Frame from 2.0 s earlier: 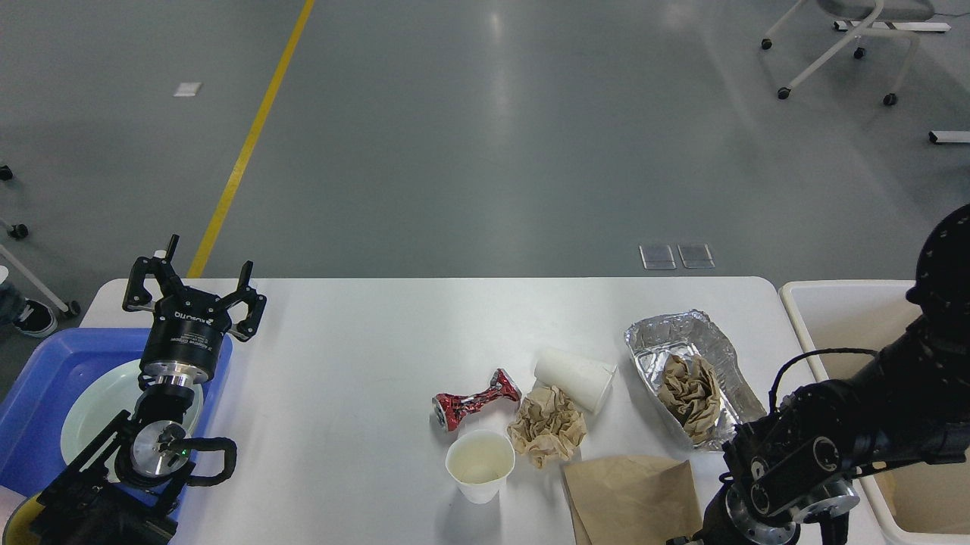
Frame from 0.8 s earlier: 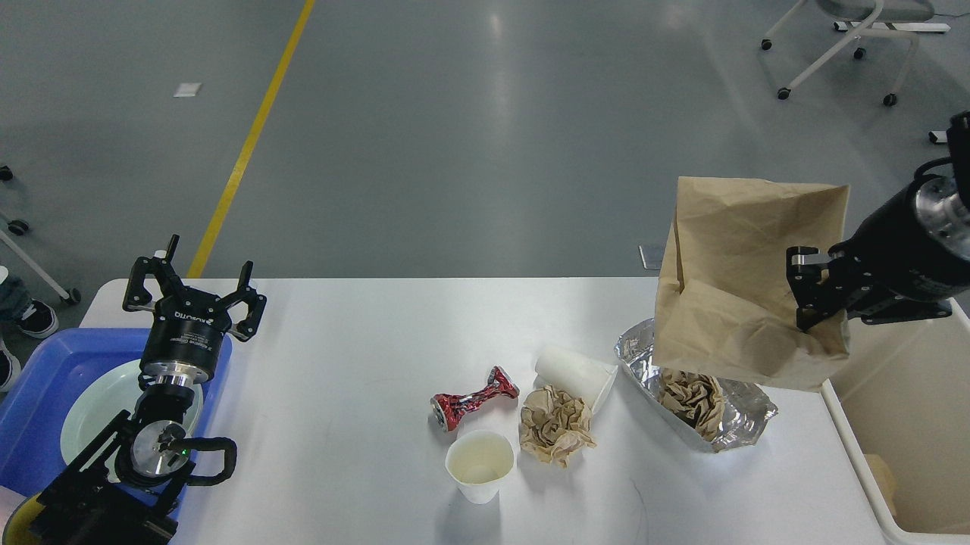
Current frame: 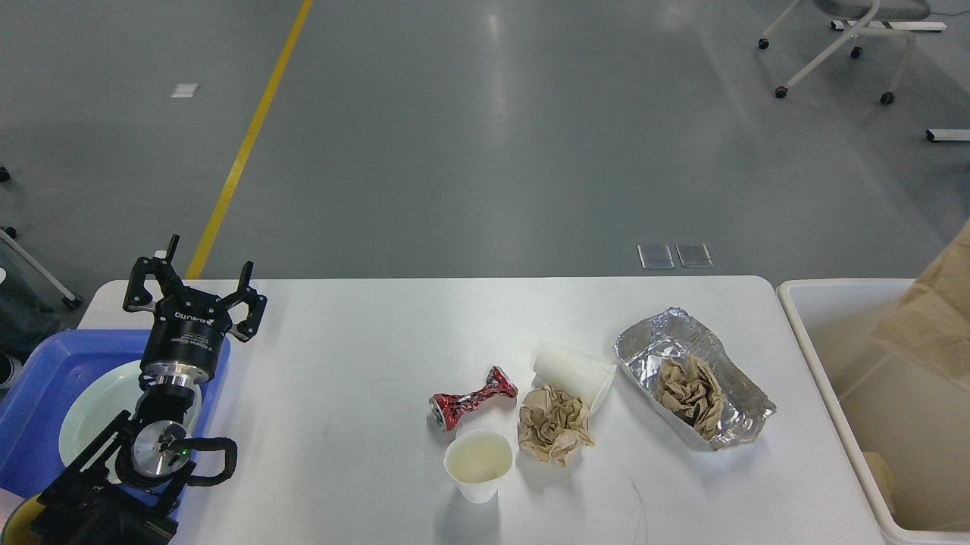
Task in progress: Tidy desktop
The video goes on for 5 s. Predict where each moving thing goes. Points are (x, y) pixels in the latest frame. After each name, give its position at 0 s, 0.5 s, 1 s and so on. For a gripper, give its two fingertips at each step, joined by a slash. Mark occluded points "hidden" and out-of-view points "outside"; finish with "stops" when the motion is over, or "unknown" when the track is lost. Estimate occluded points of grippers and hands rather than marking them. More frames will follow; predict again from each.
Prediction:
brown paper bag: (940, 313) (919, 378) (918, 416) (921, 416) (905, 472) stops
robot's right gripper: outside outside (945, 474)/(945, 474) (919, 446)/outside (914, 430)/outside (854, 351)/(928, 375) (746, 310)/(832, 322) (717, 293)/(812, 302) (716, 311)/(807, 322) (735, 371)/(813, 393) (746, 422)/(794, 462)

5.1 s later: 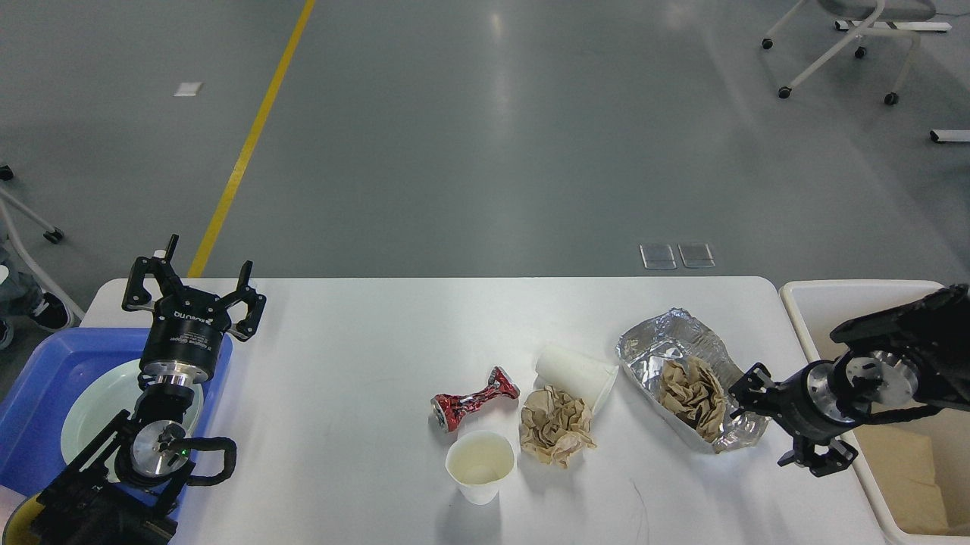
aluminium foil tray: (696, 380) (696, 380) (697, 381) (702, 377) (700, 361) (742, 312) (797, 293) (913, 344) (932, 390) (918, 438) (910, 466)
crumpled dark brown paper wad: (691, 394) (692, 394) (697, 396) (706, 394) (708, 374) (744, 316) (780, 290) (888, 333) (921, 375) hidden hidden
robot's right gripper: (742, 421)/(787, 463) (744, 437)/(774, 469) (750, 453)/(750, 453) (741, 456)/(741, 456) (767, 424)/(767, 424) (817, 353)/(817, 353) (911, 363)/(911, 363) outside outside outside (966, 459)/outside

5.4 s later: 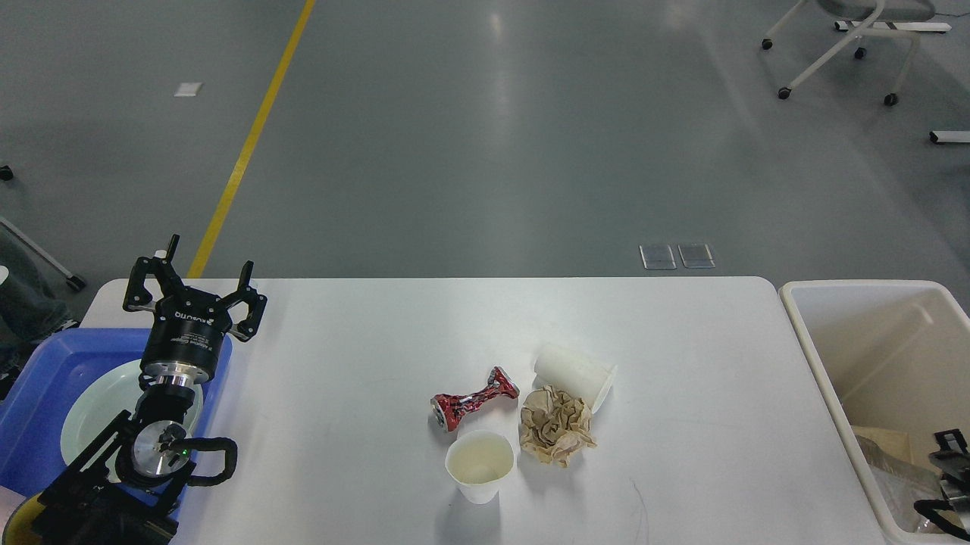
white paper cup: (480, 465) (480, 465) (480, 465) (480, 465) (480, 465) (480, 465) (480, 465) (480, 465) (480, 465) (483, 470) (509, 440)
robot's right gripper: (961, 457)/outside (888, 370)/(957, 407) (772, 299)/(854, 302) (700, 306)/(796, 299) (660, 314)/(758, 307) (588, 341)/(677, 336) (510, 447)/(581, 454) (484, 460)/(546, 474) (512, 478)/(517, 479) (511, 483)/(511, 483) (525, 463)/(525, 463)

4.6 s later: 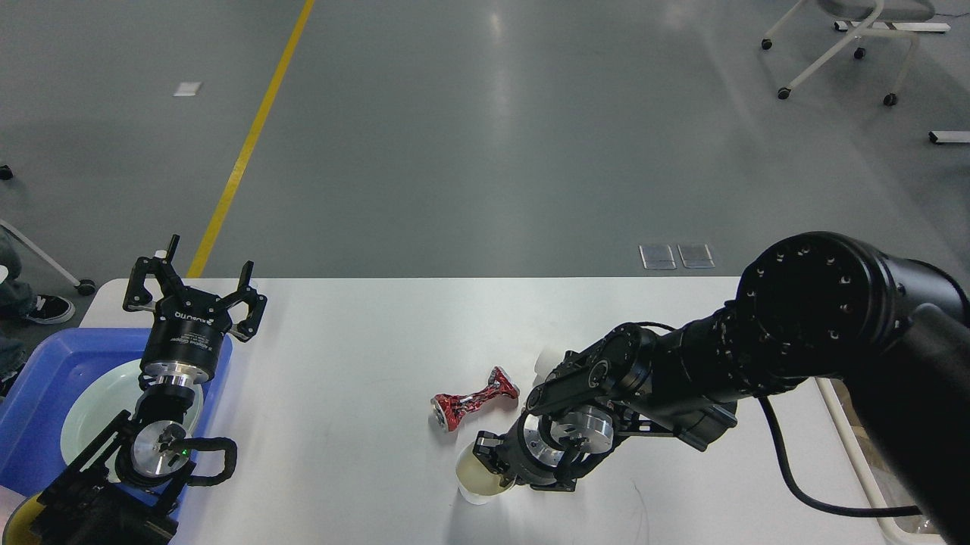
white paper cup: (483, 471) (512, 436) (657, 342) (822, 338) (941, 356) (934, 415) (913, 452) (904, 458) (889, 480) stops
robot's right gripper: (511, 483)/(511, 483) (535, 457)/(535, 457) (687, 350)/(687, 350) (814, 341)/(814, 341) outside outside (957, 477)/(957, 477) (931, 445)/outside (922, 425)/outside (842, 328)/(918, 346) (736, 299)/(824, 297)

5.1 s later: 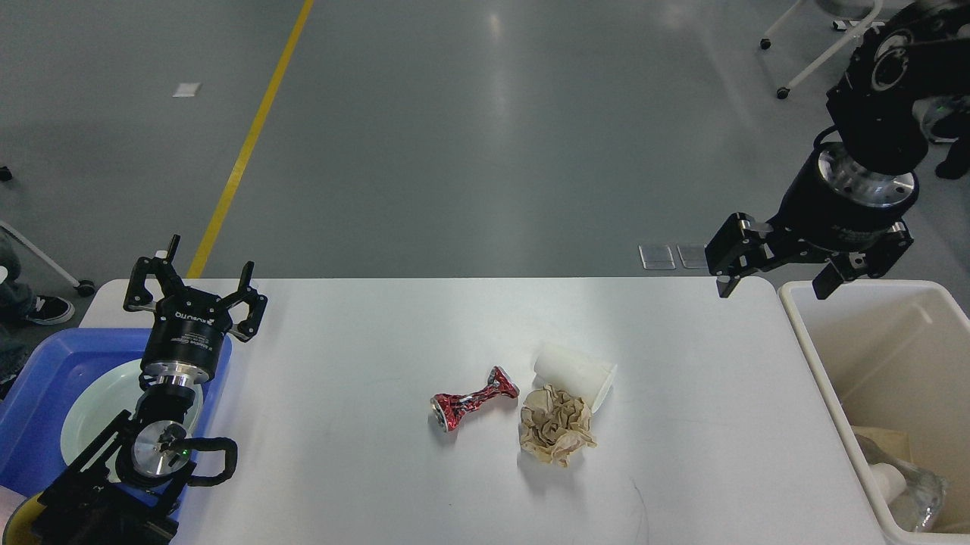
crumpled light brown paper ball: (556, 425) (556, 425) (556, 425) (556, 425) (556, 425) (554, 429) (550, 437) (546, 443) (543, 450) (546, 461) (577, 469)
robot's right gripper: (722, 289)/(812, 290) (676, 307)/(777, 301) (656, 290)/(741, 303) (634, 277)/(662, 342) (574, 353)/(615, 409) (543, 384)/(578, 440) (537, 396)/(572, 449) (539, 406)/(573, 450) (550, 436)/(550, 436) (548, 451)/(548, 451) (595, 439)/(595, 439)

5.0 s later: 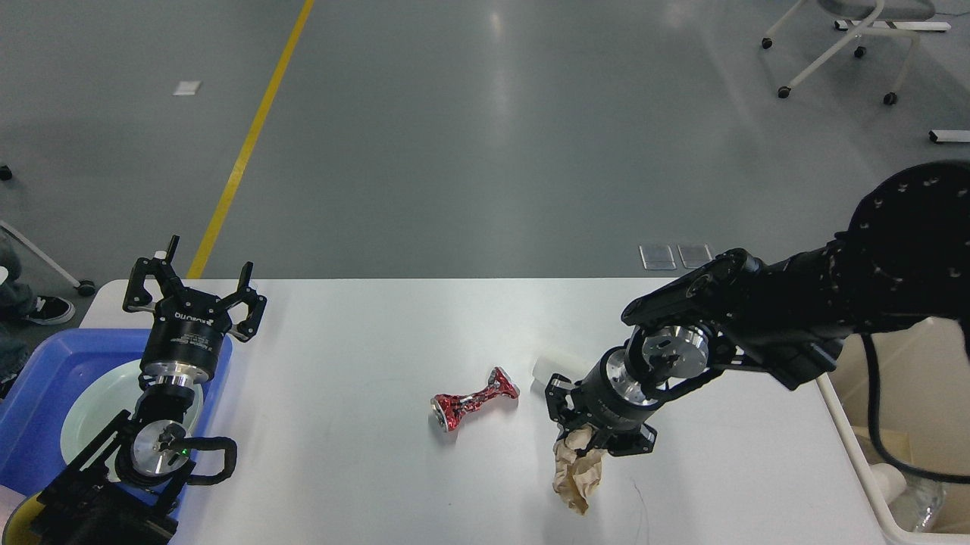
brown paper bag: (891, 457) (891, 457) (891, 457) (891, 457) (891, 457) (891, 457) (891, 457) (893, 459) (904, 471) (914, 479) (915, 477)
aluminium foil tray: (903, 487) (903, 487) (903, 487) (903, 487) (903, 487) (903, 487) (901, 484) (891, 470) (873, 428) (871, 417) (873, 418)
white paper cup: (887, 483) (887, 483) (887, 483) (887, 483) (887, 483) (887, 483) (884, 481) (875, 466) (851, 415) (841, 389) (843, 394)
crumpled light brown paper ball: (577, 469) (701, 400) (767, 370) (921, 390) (927, 447) (925, 477) hidden hidden hidden hidden hidden
robot's right gripper: (598, 437)/(598, 437) (680, 372)/(680, 372) (754, 333)/(754, 333) (930, 365)/(930, 365) (951, 428)/(951, 428) (940, 456)/(940, 456) (902, 435)/(960, 483) (913, 428)/outside (897, 381)/(967, 417) (824, 318)/(903, 332) (719, 289)/(807, 291)

